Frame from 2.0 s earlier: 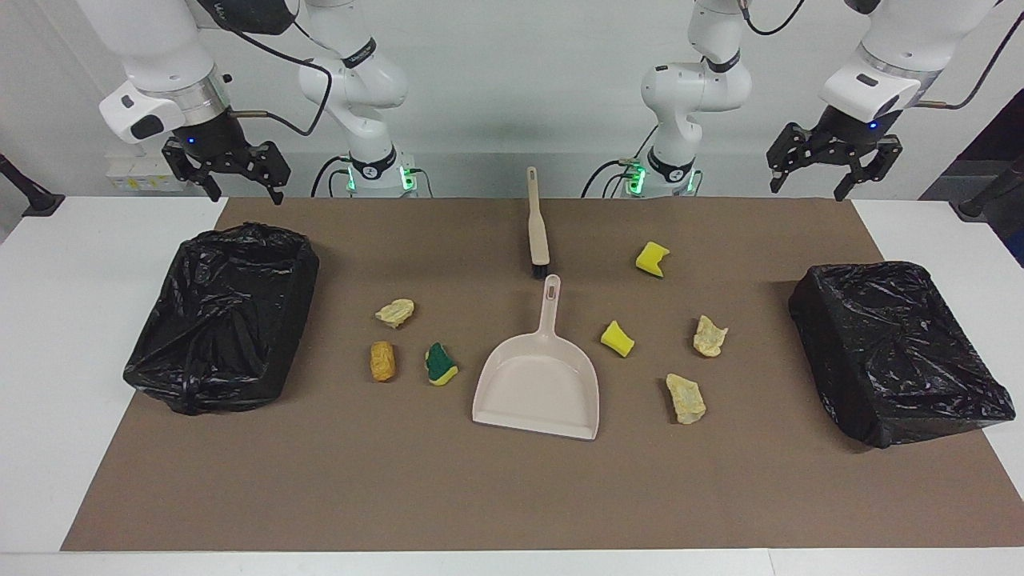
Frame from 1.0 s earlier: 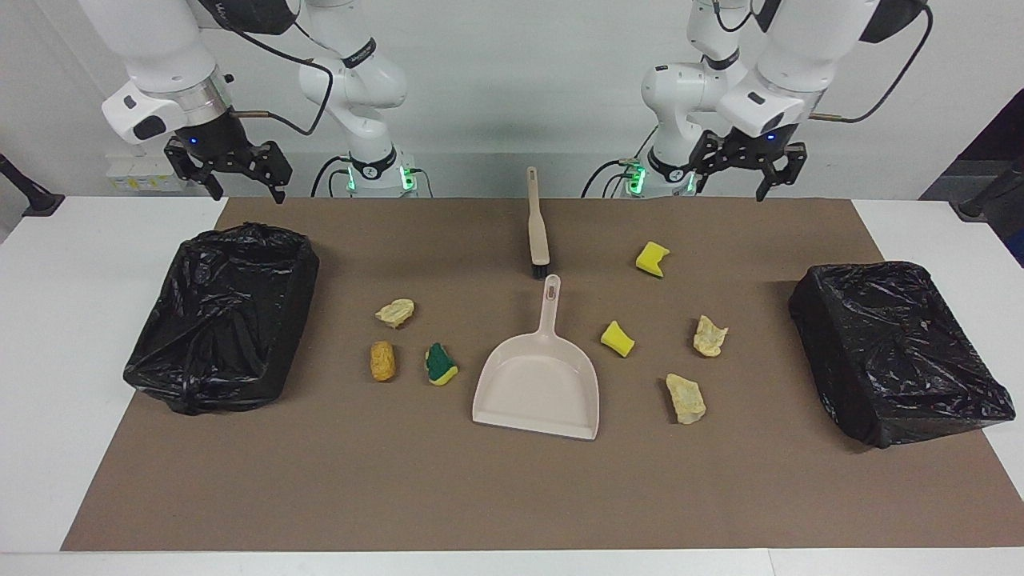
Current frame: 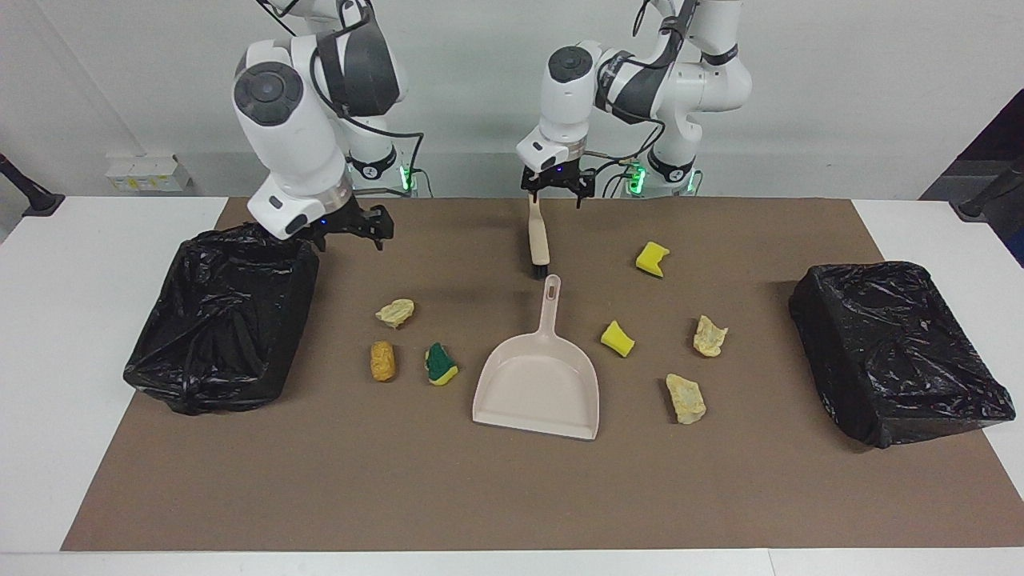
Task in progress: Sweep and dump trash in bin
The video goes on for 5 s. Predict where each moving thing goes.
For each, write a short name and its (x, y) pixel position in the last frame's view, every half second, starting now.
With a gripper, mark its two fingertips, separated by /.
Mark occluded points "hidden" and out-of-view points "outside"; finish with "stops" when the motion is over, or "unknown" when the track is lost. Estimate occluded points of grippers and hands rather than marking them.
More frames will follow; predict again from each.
beige dustpan: (538, 376) (538, 376) (538, 376) (538, 376) (529, 382) (529, 381) (504, 373) (479, 347) (484, 318) (496, 310) (501, 315)
beige hand brush: (538, 227) (538, 227) (538, 227) hidden (607, 255) (675, 314) (713, 374) (735, 397) (738, 387) (711, 356) (691, 329)
croissant piece: (709, 336) (709, 336) (709, 336) (709, 336) (709, 336) (709, 336) (709, 336) (709, 336) (709, 336) (705, 333) (692, 318)
pale bread chunk: (685, 398) (685, 398) (685, 398) (685, 398) (685, 398) (685, 398) (685, 398) (685, 398) (681, 393) (661, 369) (640, 351)
robot's left gripper: (534, 201)/(574, 206) (513, 195)/(549, 198) (529, 204)/(539, 205) (547, 208)/(558, 209) (603, 224)/(614, 226) (686, 273)/(699, 278) (735, 347)/(748, 354) (764, 358)/(777, 365) (765, 357)/(775, 367) (740, 319)/(748, 328) (716, 287)/(728, 294)
robot's right gripper: (325, 247)/(378, 247) (415, 280)/(463, 284) (489, 295)/(534, 306) (531, 316)/(569, 325) (542, 315)/(556, 319) (521, 313)/(537, 314) (440, 306)/(454, 298) (408, 308)/(415, 295) (419, 295)/(422, 281) (435, 298)/(437, 284) (440, 307)/(442, 294)

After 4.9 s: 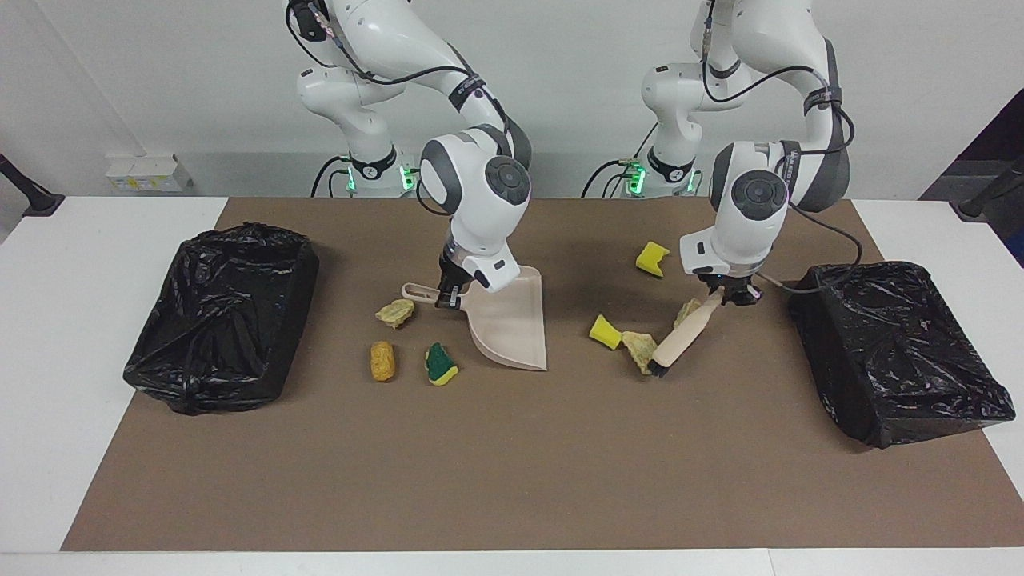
beige hand brush: (686, 333) (716, 315) (743, 317) (691, 325) (621, 314) (586, 295) (566, 259) (604, 236) (638, 230) (658, 231) (661, 244)
yellow sponge piece: (605, 331) (605, 331) (605, 331) (599, 334) (570, 334) (505, 318) (511, 298) stops
croissant piece: (690, 317) (699, 323) (699, 323) (656, 323) (598, 321) (563, 314) (543, 295) stops
pale bread chunk: (640, 350) (642, 352) (642, 352) (637, 354) (596, 353) (570, 348) (538, 340) stops
robot's left gripper: (715, 293)/(725, 300) (733, 271)/(746, 275) (733, 272)/(745, 270) (666, 290)/(677, 288) (603, 277)/(614, 277) (548, 253)/(558, 254) (554, 216)/(565, 216) (582, 193)/(592, 189) (606, 205)/(615, 198) (616, 206)/(623, 199) (618, 222)/(625, 215)

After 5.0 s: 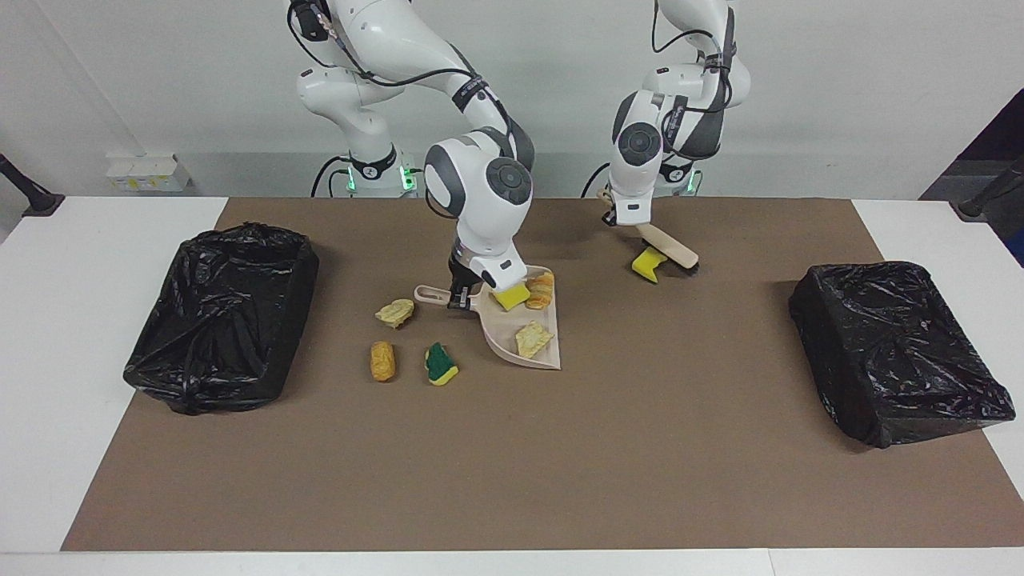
beige hand brush: (661, 243) (632, 278) (590, 287) (554, 278) (564, 264) (577, 254) (603, 289) (603, 302) (585, 297) (565, 282) (551, 263)
notched yellow sponge piece: (648, 264) (617, 309) (573, 318) (540, 301) (560, 301) (572, 301) (571, 299) (570, 300) (565, 301) (551, 296) (536, 287)
robot's left gripper: (619, 222)/(625, 215) (596, 260)/(604, 255) (562, 253)/(572, 251) (538, 242)/(548, 242) (536, 223)/(548, 223) (569, 208)/(581, 209) (593, 253)/(604, 253) (588, 267)/(598, 266) (573, 262)/(583, 262) (541, 246)/(551, 246) (535, 221)/(546, 221)

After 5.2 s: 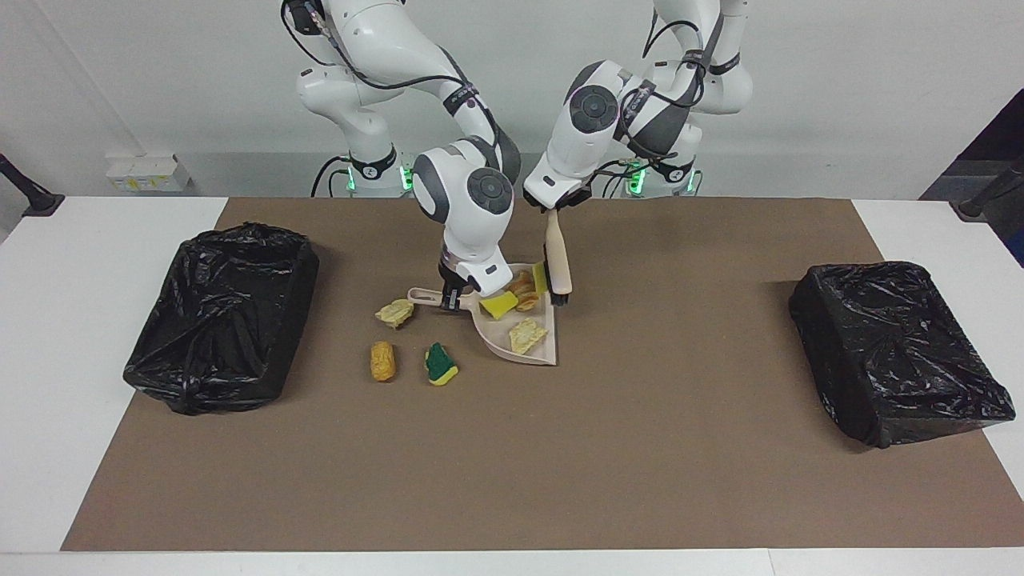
beige dustpan: (507, 312) (507, 312) (507, 312) (503, 308) (500, 306) (499, 306) (497, 306) (496, 308) (496, 312) (490, 311) (445, 308)
beige hand brush: (557, 254) (559, 252) (561, 256) (610, 272) (593, 280) (548, 274) (532, 263) (545, 260) (562, 259) (580, 251) (582, 244)
yellow sponge piece: (499, 302) (499, 302) (499, 302) (495, 299) (492, 298) (489, 302) (484, 312) (483, 314) (483, 318) (477, 318) (431, 320)
notched yellow sponge piece: (541, 280) (552, 286) (567, 298) (567, 295) (556, 293) (528, 291) (514, 289) (521, 290) (529, 294) (524, 292) (482, 283)
croissant piece: (522, 291) (523, 291) (523, 291) (519, 290) (514, 289) (507, 288) (494, 290) (496, 290) (497, 291) (492, 290) (448, 285)
pale bread chunk: (526, 336) (526, 336) (526, 336) (523, 332) (522, 330) (521, 329) (518, 328) (517, 332) (517, 337) (511, 336) (467, 333)
robot's left gripper: (543, 210)/(554, 210) (538, 215)/(549, 214) (540, 214)/(551, 214) (590, 230)/(601, 228) (572, 249)/(582, 247) (522, 238)/(532, 237) (512, 227)/(522, 226) (529, 228)/(540, 227) (543, 222)/(554, 221) (566, 210)/(577, 209) (568, 202)/(579, 202)
robot's right gripper: (445, 308)/(447, 295) (445, 308)/(447, 295) (445, 308)/(447, 295) (444, 305)/(445, 292) (441, 303)/(442, 290) (440, 302)/(441, 289) (438, 302)/(439, 289) (435, 304)/(437, 292) (436, 307)/(438, 294) (431, 309)/(433, 296) (376, 314)/(378, 300)

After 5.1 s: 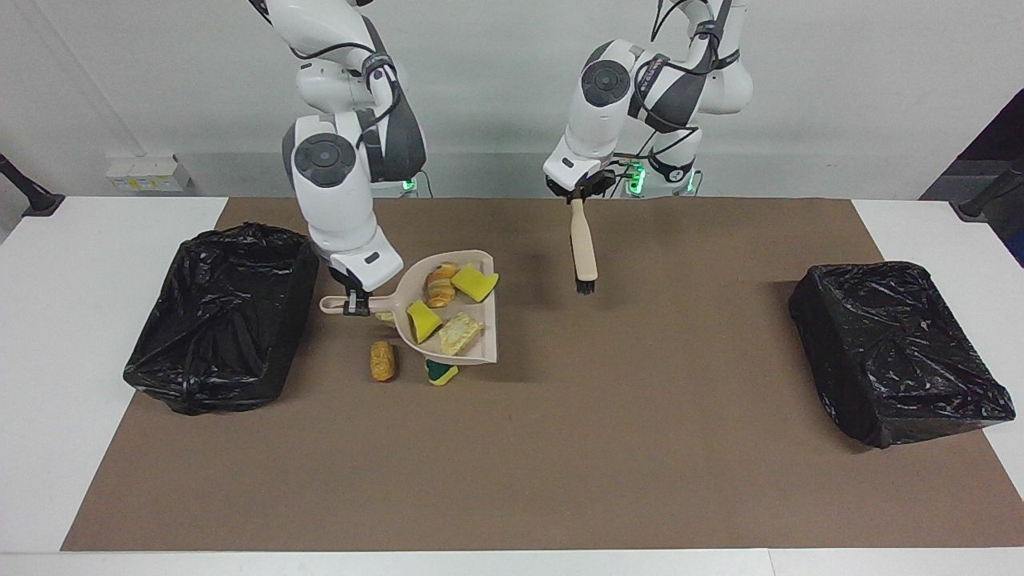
beige dustpan: (438, 307) (332, 297) (205, 281) (181, 281) (161, 261) (183, 264) (298, 308) (422, 342) (512, 359) (542, 374) (541, 376)
beige hand brush: (582, 243) (563, 228) (547, 219) (545, 224) (544, 222) (544, 222) (544, 222) (544, 222) (544, 222) hidden hidden
yellow sponge piece: (424, 320) (316, 310) (189, 290) (179, 287) (237, 290) (240, 306) (226, 302) stops
notched yellow sponge piece: (475, 282) (374, 272) (252, 266) (240, 282) (267, 296) (259, 301) hidden (258, 302) stops
croissant piece: (442, 285) (339, 273) (217, 260) (210, 266) (264, 283) (259, 283) hidden (258, 285) stops
pale bread chunk: (461, 333) (351, 324) (222, 309) (208, 316) (253, 320) (266, 320) hidden (266, 320) stops
robot's left gripper: (568, 202)/(580, 201) (551, 192)/(561, 192) (536, 192)/(546, 192) (534, 198)/(544, 198) (522, 207)/(556, 208) (599, 239)/(642, 243) (710, 232)/(761, 239) (739, 199)/(794, 208) stops
robot's right gripper: (365, 314)/(367, 299) (248, 307)/(252, 292) (104, 271)/(109, 256) (105, 258)/(114, 244) (59, 227)/(68, 211) (89, 227)/(101, 213) (238, 245)/(255, 237) (396, 277)/(412, 273) (506, 295)/(521, 295) (538, 311)/(552, 312) (518, 309)/(559, 311)

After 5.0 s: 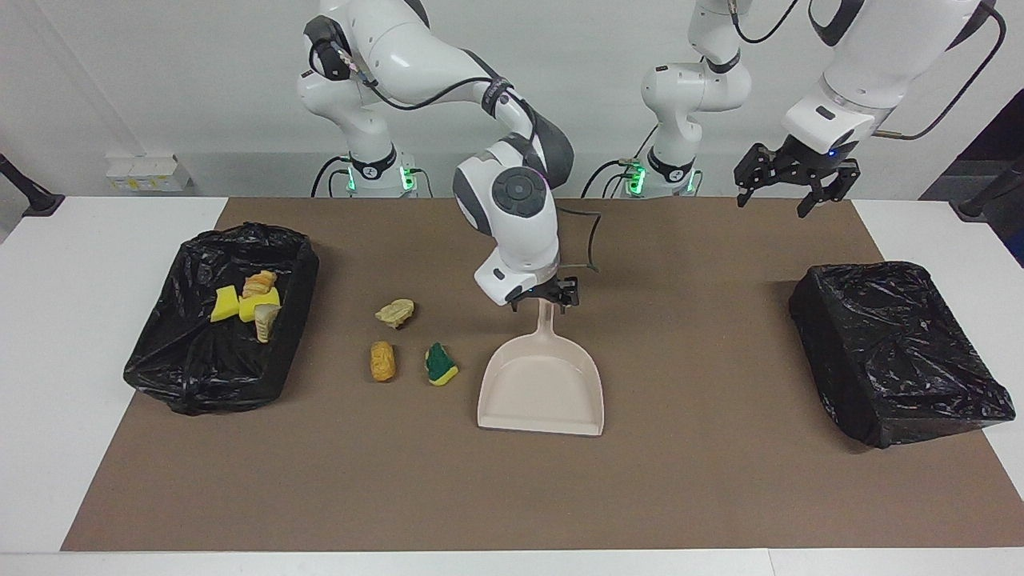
beige dustpan: (541, 376) (541, 376) (541, 376) (541, 376) (541, 376) (541, 376) (541, 376) (541, 376) (540, 377) (550, 384) (581, 395)
robot's left gripper: (744, 203)/(799, 212) (738, 202)/(793, 211) (715, 206)/(769, 217) (739, 204)/(796, 212) (737, 199)/(795, 208) (593, 246)/(643, 255) (536, 292)/(581, 300) (529, 299)/(570, 307) (535, 305)/(561, 310) (549, 313)/(563, 316) (610, 321)/(625, 326)
robot's right gripper: (519, 309)/(560, 311) (386, 308)/(439, 300) (281, 302)/(339, 298) (204, 255)/(264, 257) (208, 217)/(266, 220) (222, 205)/(279, 208) (222, 205)/(279, 208) (224, 212)/(281, 215) (226, 210)/(283, 213) (231, 209)/(287, 212) (327, 214)/(379, 210)

